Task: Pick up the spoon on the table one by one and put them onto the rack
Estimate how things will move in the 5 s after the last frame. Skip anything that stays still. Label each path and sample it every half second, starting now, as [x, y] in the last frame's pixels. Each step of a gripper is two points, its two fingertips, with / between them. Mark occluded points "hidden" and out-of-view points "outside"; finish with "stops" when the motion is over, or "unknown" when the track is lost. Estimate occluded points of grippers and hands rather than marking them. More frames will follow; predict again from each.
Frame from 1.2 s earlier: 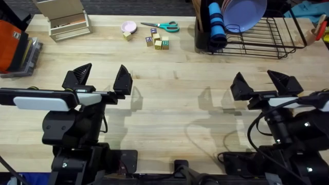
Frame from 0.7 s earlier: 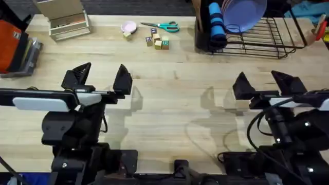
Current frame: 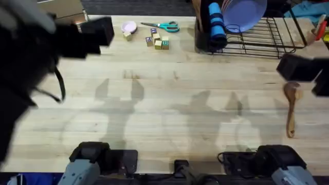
right gripper: [285, 53]/[319, 61] [291, 43]/[323, 54] [297, 32]/[328, 47] outside outside [309, 77]/[328, 106] [290, 79]/[326, 107] [283, 87]/[311, 110] [280, 92]/[302, 112] [280, 96]/[297, 112] [287, 102]/[289, 106]

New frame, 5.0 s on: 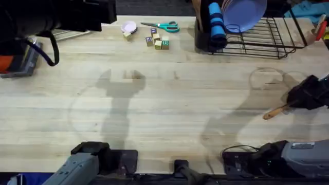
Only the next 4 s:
wooden spoon: [295, 103] [282, 69] [269, 35] [256, 2] [235, 2] [214, 2] [205, 5] [203, 12] [201, 15]
right gripper: [287, 102]/[289, 106] outside outside outside outside outside outside [202, 4]/[206, 6] [198, 4]/[205, 10]

